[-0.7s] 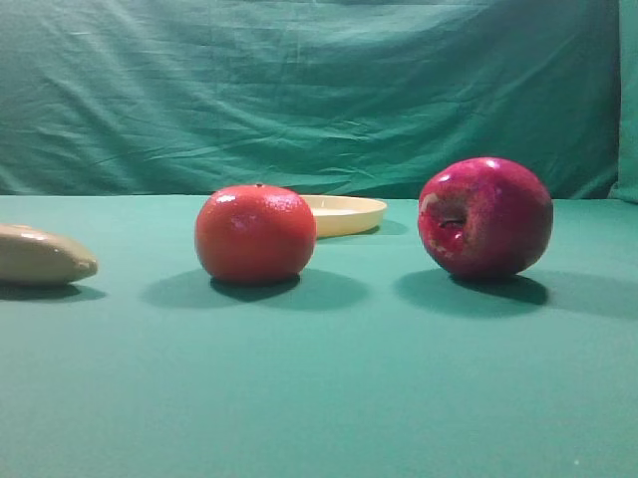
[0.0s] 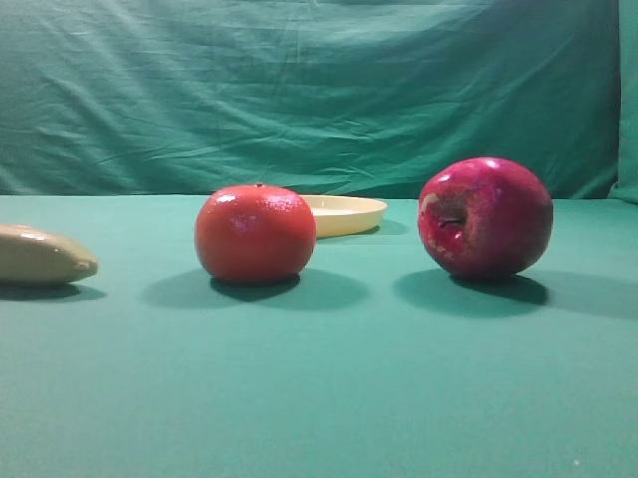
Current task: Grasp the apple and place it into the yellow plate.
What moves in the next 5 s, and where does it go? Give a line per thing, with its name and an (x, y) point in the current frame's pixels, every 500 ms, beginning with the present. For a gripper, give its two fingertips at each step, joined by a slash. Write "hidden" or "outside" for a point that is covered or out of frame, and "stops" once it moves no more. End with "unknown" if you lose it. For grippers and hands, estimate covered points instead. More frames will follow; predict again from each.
dark red apple: (485, 217) (485, 217) (485, 217) (485, 217) (485, 217) (485, 217) (485, 217) (485, 217) (485, 217) (416, 88) (355, 123)
black robot gripper: outside outside outside outside outside outside (512, 69)/(636, 88) (444, 107)/(548, 118) (447, 209)/(550, 200) (386, 92)/(468, 84) (328, 129)/(398, 119)

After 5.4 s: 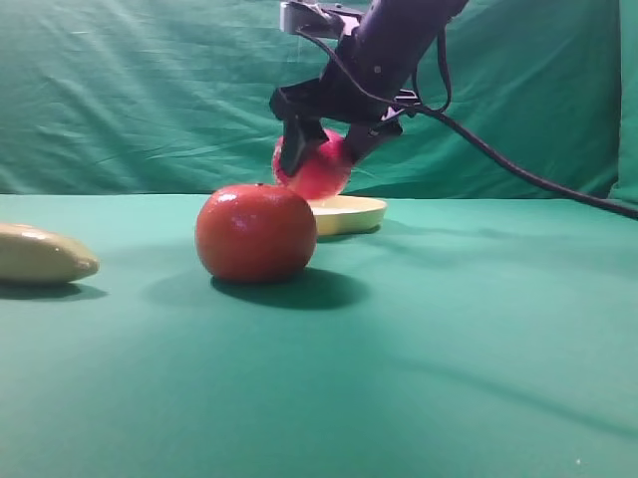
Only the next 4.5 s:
dark red apple: (312, 164) (305, 181) stops
black robot gripper: (287, 172)/(350, 161) (291, 61)/(362, 64) outside outside outside outside outside outside outside outside

